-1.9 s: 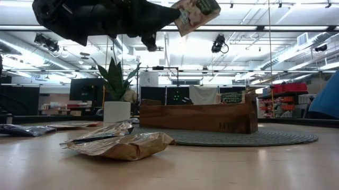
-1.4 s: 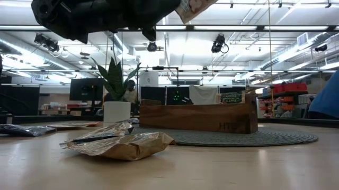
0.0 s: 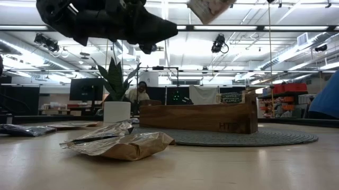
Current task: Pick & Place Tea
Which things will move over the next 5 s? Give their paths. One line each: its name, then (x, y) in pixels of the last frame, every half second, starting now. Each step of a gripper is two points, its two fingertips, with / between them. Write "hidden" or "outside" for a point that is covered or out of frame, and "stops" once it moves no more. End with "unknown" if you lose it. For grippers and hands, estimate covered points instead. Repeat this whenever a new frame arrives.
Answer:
brown tea packet with dark label 1: (211, 2) (225, 46) (229, 50) (228, 74) (232, 92) (230, 101) (230, 105) stops
robot's left gripper: (177, 32)/(175, 27) (162, 33)/(160, 29) (143, 32)/(142, 29) (133, 32)/(131, 29) (133, 33)/(131, 30) (133, 33)/(131, 30) (133, 33)/(131, 30) (133, 35)/(131, 32) (132, 39)/(130, 35) (117, 48)/(112, 43) (116, 78)/(106, 69)
robot's right gripper: outside (233, 38)/(233, 38) (235, 41)/(235, 41) (233, 65)/(233, 65) (237, 82)/(237, 82) (234, 90)/(234, 90) (233, 90)/(234, 92) (211, 65)/(211, 67) (189, 25)/(188, 30) (191, 13)/(191, 18) (197, 24)/(196, 29)

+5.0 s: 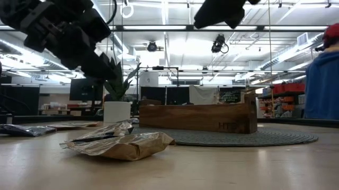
brown tea packet with dark label 2: (102, 135) (102, 135) (102, 135) (110, 127) (128, 107) (145, 86) (155, 66) (158, 46) (162, 26) (163, 17) (164, 17)
robot's left gripper: (116, 78)/(106, 69) (124, 109)/(113, 102) (124, 126)/(109, 120) (121, 128)/(112, 124) (119, 124)/(119, 124) (140, 85)/(140, 85) (155, 44)/(155, 44) (149, 16)/(149, 16) (151, 8)/(151, 8) (153, 7)/(153, 7) (154, 4)/(154, 4)
robot's right gripper: (197, 24)/(196, 29) (201, 39)/(201, 43) (201, 39)/(201, 43) (202, 39)/(201, 44) (201, 39)/(201, 44) (202, 29)/(202, 33) (200, 14)/(200, 19) outside (192, 8)/(194, 13) (183, 14)/(184, 20) (180, 17)/(181, 19)

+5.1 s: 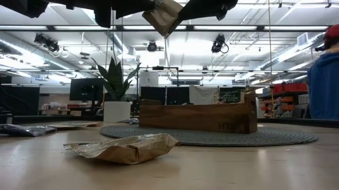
brown tea packet with dark label 2: (164, 17) (176, 27) (192, 14) (202, 14) (207, 26) (202, 31) (185, 23) (173, 21) (168, 28) (172, 45) (175, 48)
robot's left gripper: (154, 4)/(154, 4) (152, 7)/(152, 8) (155, 20)/(155, 18) (163, 37)/(162, 32) (164, 41)/(163, 36) (161, 39)/(158, 27) (163, 44)/(157, 20) (162, 42)/(158, 23) (159, 30)/(158, 29) (161, 54)/(161, 53) (164, 54)/(163, 54)
robot's right gripper: (180, 16)/(180, 17) (194, 26)/(194, 26) (213, 8)/(213, 8) (223, 10)/(223, 10) (225, 23)/(225, 23) (220, 22)/(220, 22) (203, 19)/(203, 19) (191, 18)/(191, 18) (187, 21)/(187, 21) (196, 1)/outside outside

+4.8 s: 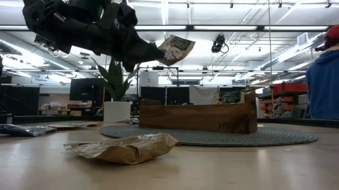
brown tea packet with dark label 2: (175, 50) (176, 45) (177, 37) (180, 30) (182, 28) (192, 37) (214, 51) (225, 78) (230, 90) (231, 98) (231, 106)
robot's left gripper: (163, 56)/(163, 55) (164, 52)/(164, 51) (166, 44)/(166, 43) (171, 34)/(171, 33) (171, 35)/(171, 34) (167, 58)/(167, 54) (163, 69)/(164, 65) (161, 73)/(162, 69) stops
robot's right gripper: outside (193, 9)/(194, 15) (186, 14)/(187, 24) (184, 17)/(185, 26) (184, 21)/(184, 22) (196, 30)/(196, 30) (216, 42)/(216, 42) (226, 69)/(226, 69) (234, 82)/(234, 82) (232, 93)/(232, 93) (231, 93)/(232, 92)

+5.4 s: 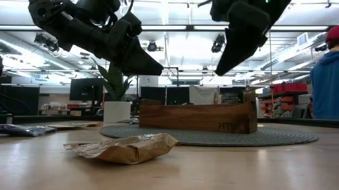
crumpled brown tea packet with barcode: (125, 148) (125, 148) (125, 148) (125, 148) (125, 148) (125, 148) (123, 148) (115, 147) (107, 146) (115, 129) (150, 90)
robot's left gripper: (161, 73)/(162, 69) (160, 59)/(159, 54) (139, 41)/(133, 32) (111, 38)/(97, 27) (115, 57)/(103, 45) (140, 85)/(127, 79) (141, 116)/(123, 115) (142, 144)/(123, 150) (132, 149)/(131, 149) (133, 99)/(132, 99) (152, 62)/(152, 62)
robot's right gripper: (217, 74)/(218, 75) (208, 43)/(208, 46) outside/(218, 8) outside/(255, 10) (267, 8)/(258, 18) (270, 11)/(261, 21) (270, 13)/(261, 22) (270, 14)/(261, 23) (270, 15)/(261, 24) (269, 11)/(260, 21) (259, 14)/(252, 25)

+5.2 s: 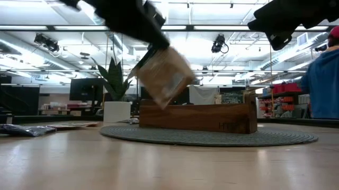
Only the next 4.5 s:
crumpled brown tea packet with barcode: (163, 74) (191, 48) (201, 39) (201, 40) (197, 44) (205, 44) (229, 26) (243, 6) (227, 0) (211, 0)
robot's left gripper: (166, 44)/(165, 44) (193, 21)/(193, 21) (200, 15)/(200, 15) (200, 18)/(200, 18) (196, 23)/(196, 23) (195, 27)/(193, 25) (208, 3)/(207, 0) (201, 3)/(200, 2) (190, 7)/(189, 4) (191, 19)/(190, 10)
robot's right gripper: (254, 16)/(248, 26) (246, 21)/(241, 29) (227, 33)/(224, 38) (208, 35)/(206, 39) (201, 39)/(200, 40) (207, 43)/(207, 43) (237, 18)/(237, 18) (252, 0)/(252, 0) outside outside

